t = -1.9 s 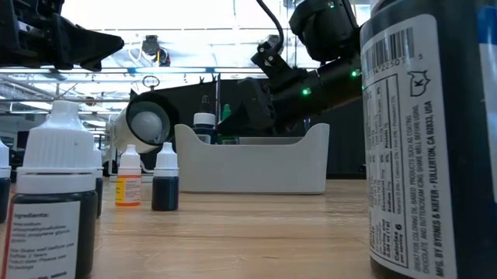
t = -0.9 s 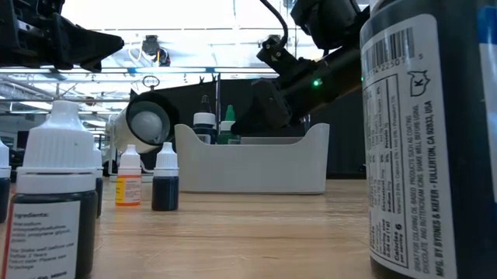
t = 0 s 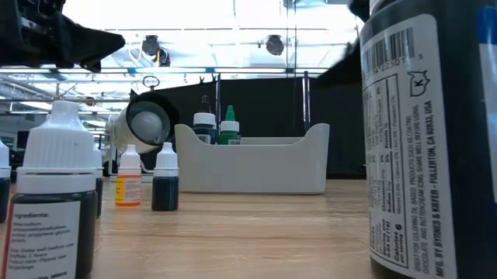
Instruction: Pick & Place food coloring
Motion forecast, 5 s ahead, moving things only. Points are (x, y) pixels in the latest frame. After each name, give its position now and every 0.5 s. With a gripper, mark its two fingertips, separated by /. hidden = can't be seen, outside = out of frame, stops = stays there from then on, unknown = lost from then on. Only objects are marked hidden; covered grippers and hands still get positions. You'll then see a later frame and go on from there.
robot's left gripper: (126, 38)/(124, 37) (126, 40)/(124, 39) (126, 47)/(124, 46) (125, 51)/(123, 50) (127, 54)/(125, 53) (140, 76)/(139, 75) (187, 58)/(187, 57) outside outside outside outside
robot's right gripper: (319, 87)/(318, 88) (347, 88)/(347, 88) (350, 83)/(350, 83) (369, 50)/(369, 50) (370, 54)/(370, 54) (393, 42)/(393, 42) (381, 41)/(381, 41) (382, 49)/(382, 49) (382, 55)/(382, 55) stops

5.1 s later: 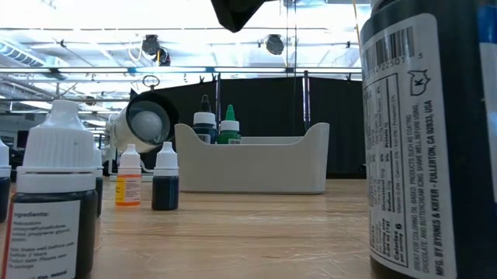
large blue food coloring bottle: (440, 124) (440, 124) (440, 124) (439, 124) (436, 109) (392, 44) (245, 5) (231, 22) (266, 41) (249, 29) (244, 29)
robot's left gripper: outside (411, 9)/outside (401, 42)/outside (400, 44)/outside outside outside outside outside (281, 19)/(288, 10) (259, 11)/(266, 4) (246, 8)/(251, 2)

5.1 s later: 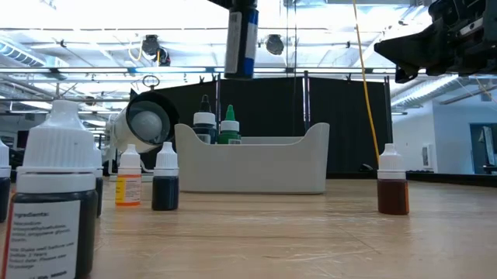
large blue food coloring bottle: (243, 29) (257, 47) (250, 68) (247, 77) (245, 88) (242, 109) (235, 117) (231, 129) (231, 146) stops
robot's left gripper: (251, 9)/(258, 2) (260, 38)/(271, 29) (248, 42)/(262, 32) (248, 60)/(262, 52) (244, 72)/(257, 68) (243, 84)/(257, 83) (236, 92)/(249, 91) (237, 101)/(250, 102) (236, 125)/(250, 126) (231, 130)/(244, 131) (230, 131)/(243, 132)

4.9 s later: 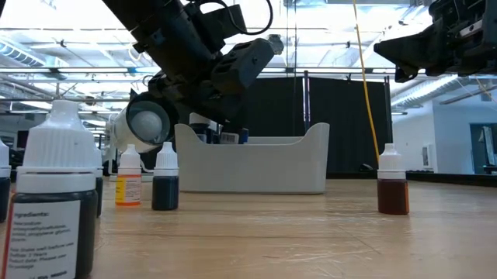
robot's left gripper: (230, 131)/(243, 133) (226, 130)/(246, 134) (223, 100)/(242, 101) (207, 63)/(223, 62) outside (116, 16)/(116, 16) outside (112, 15)/(112, 15) outside outside outside

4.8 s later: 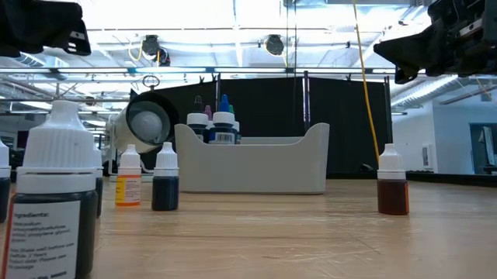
robot's left gripper: (79, 6)/(76, 5) outside (94, 9)/(92, 8) (101, 16)/(99, 15) stops
robot's right gripper: (382, 55)/(382, 55) (380, 70)/(380, 70) (373, 10)/(373, 10) (361, 47)/(350, 52) (436, 80)/(391, 92) (412, 132)/(374, 134) (413, 148)/(372, 149) (414, 162)/(370, 162) (405, 160)/(369, 159) (406, 165)/(372, 163) (396, 166)/(365, 165)

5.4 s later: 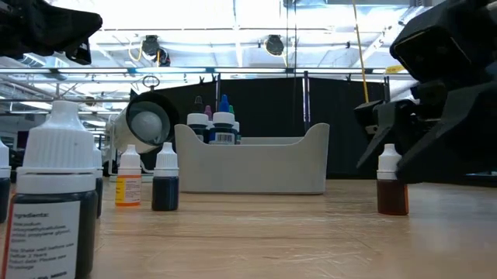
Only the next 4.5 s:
small red food coloring bottle: (392, 181) (384, 172) (363, 138) (287, 36) (261, 98) (258, 137) (257, 153) (255, 157) (260, 147) (253, 154)
robot's right gripper: (394, 187)/(364, 183) (382, 182)/(365, 180) (362, 133)/(351, 134) (276, 28)/(274, 31) (253, 101)/(254, 103) (250, 137)/(251, 138) (247, 148)/(248, 148) (251, 151)/(253, 152) (257, 146)/(260, 147) (253, 148)/(257, 148)

